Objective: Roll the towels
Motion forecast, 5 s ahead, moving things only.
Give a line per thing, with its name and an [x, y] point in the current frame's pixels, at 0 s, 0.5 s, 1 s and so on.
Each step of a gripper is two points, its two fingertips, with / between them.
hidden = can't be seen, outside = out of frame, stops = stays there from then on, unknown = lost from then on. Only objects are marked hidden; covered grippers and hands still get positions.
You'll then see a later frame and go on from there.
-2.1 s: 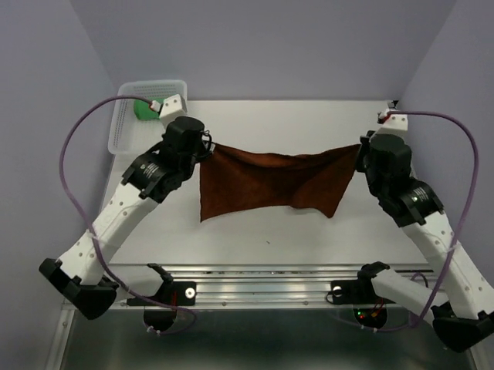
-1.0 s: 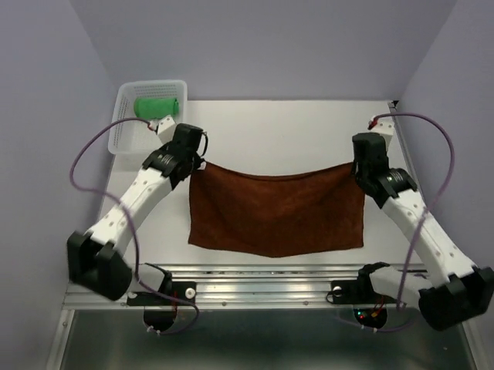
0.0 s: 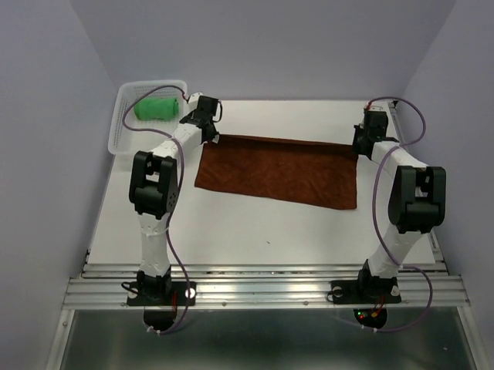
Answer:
brown towel: [279, 170] [278, 178] [278, 181] [277, 182] [276, 183] [275, 183] [275, 183] [275, 184] stops
robot's left gripper: [205, 135]/[205, 135] [197, 149]/[197, 149] [195, 159]/[195, 159] [193, 167]/[193, 167] [192, 172]/[192, 172] [189, 179]/[196, 178] [177, 186]/[197, 178] [204, 171]/[227, 162] [199, 182]/[220, 173] [197, 184]/[218, 174] [185, 180]/[207, 169]
robot's right gripper: [360, 148]/[360, 148] [362, 167]/[362, 167] [362, 175]/[362, 175] [360, 186]/[360, 186] [357, 196]/[358, 197] [354, 201]/[359, 203] [347, 191]/[370, 202] [328, 181]/[348, 191] [327, 192]/[348, 203] [330, 192]/[352, 202] [340, 188]/[363, 198]

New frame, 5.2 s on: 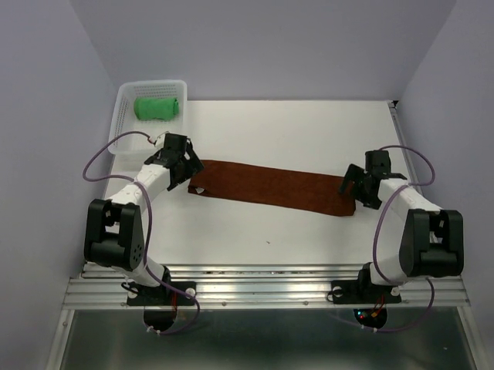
brown towel: [272, 187] [279, 187] [286, 186] [293, 183] [300, 181] [293, 181] [281, 182] [273, 183] [271, 183] [268, 184] [265, 184]
robot's left gripper: [178, 183]/[198, 170] [175, 187]/[195, 174] [182, 187]/[202, 175] [206, 189]/[214, 185] [225, 188]/[226, 187] stops
robot's right gripper: [342, 194]/[364, 204] [350, 198]/[352, 199] [364, 186]/[364, 186] [371, 176]/[371, 176] [373, 165]/[373, 165] [346, 157]/[346, 157] [302, 158]/[302, 158] [269, 164]/[269, 164] [256, 168]/[256, 168] [243, 179]/[243, 179] [236, 185]/[242, 182]

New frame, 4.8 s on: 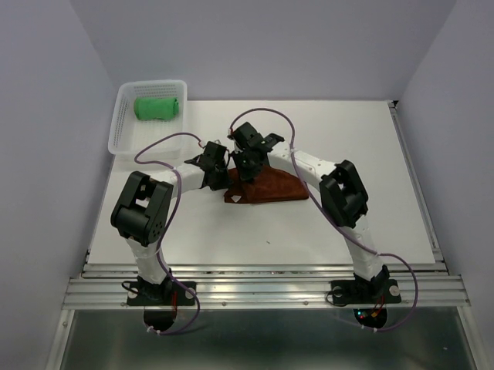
robot's left gripper: [228, 186]/[228, 186] [208, 190]/[211, 189] [198, 193]/[208, 188] [198, 196]/[220, 186] [190, 201]/[213, 190] [190, 202]/[213, 191] [223, 179]/[247, 172] [239, 187]/[261, 182] [230, 193]/[252, 188] [231, 176]/[253, 171] [252, 161]/[273, 164]
robot's right gripper: [240, 182]/[241, 181] [225, 180]/[236, 174] [211, 176]/[228, 163] [239, 188]/[260, 176] [230, 191]/[251, 181] [213, 172]/[233, 161] [254, 145]/[277, 141] [264, 169]/[286, 167] [268, 173]/[288, 173] [276, 193]/[297, 194] [251, 217]/[271, 220]

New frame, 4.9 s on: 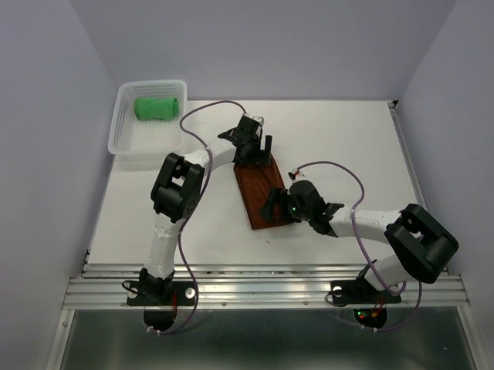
brown towel: [262, 192] [256, 190] [256, 190] [256, 190] [256, 190] [255, 192] [252, 195] [253, 197] [254, 202] [252, 203] [255, 197]
robot's left gripper: [248, 162]/[269, 163] [251, 158]/[273, 162] [218, 153]/[243, 148] [196, 230]/[218, 218] [197, 228]/[219, 217] [198, 227]/[220, 216] [201, 218]/[223, 207] [204, 212]/[226, 202] [208, 212]/[230, 204] [212, 221]/[234, 213] [217, 221]/[238, 215]
robot's right gripper: [258, 214]/[278, 216] [238, 209]/[261, 209] [251, 200]/[270, 177] [260, 231]/[271, 207] [263, 228]/[267, 217] [261, 224]/[262, 222] [253, 216]/[254, 214] [256, 215]/[256, 214] [262, 235]/[263, 233] [258, 235]/[259, 234] [260, 228]/[261, 228]

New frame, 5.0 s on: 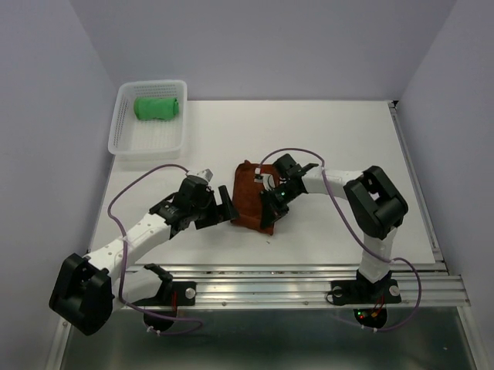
brown towel: [255, 197] [255, 195] [255, 193] [255, 191] [255, 187] [255, 186] [255, 185] [255, 186] [254, 186] stops
robot's left gripper: [217, 221]/[238, 215] [223, 221]/[243, 215] [222, 219]/[239, 215] [224, 212]/[237, 208] [234, 202]/[236, 201] [237, 200]/[237, 200] [235, 205]/[235, 205] [235, 205]/[235, 205] stops
robot's right gripper: [260, 228]/[261, 228] [258, 223]/[259, 223] [258, 222]/[259, 222] [257, 220]/[258, 220] [257, 216]/[258, 216] [256, 208]/[265, 198] [251, 217]/[256, 205] [249, 222]/[253, 212] [248, 220]/[252, 210] [247, 226]/[251, 216] [247, 223]/[252, 212]

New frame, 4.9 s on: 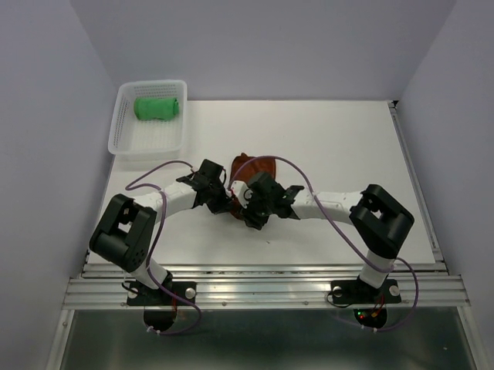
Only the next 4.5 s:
brown towel: [252, 187] [246, 185] [245, 185] [243, 186] [239, 194] [232, 207] [230, 203] stops
robot's left gripper: [233, 209]/[233, 209] [232, 209]/[232, 209] [232, 209]/[232, 209] [231, 209]/[231, 209] [221, 212]/[233, 205] [205, 218]/[221, 207] [198, 225]/[215, 212] [203, 225]/[219, 213] [211, 218]/[211, 218] [211, 218]/[212, 218]
robot's right gripper: [247, 224]/[252, 214] [249, 222]/[254, 210] [253, 222]/[258, 210] [254, 209]/[254, 209] [251, 226]/[251, 226] [240, 229]/[240, 229] [235, 227]/[235, 227] [232, 225]/[232, 225] [230, 224]/[236, 221] [226, 235]/[231, 216]

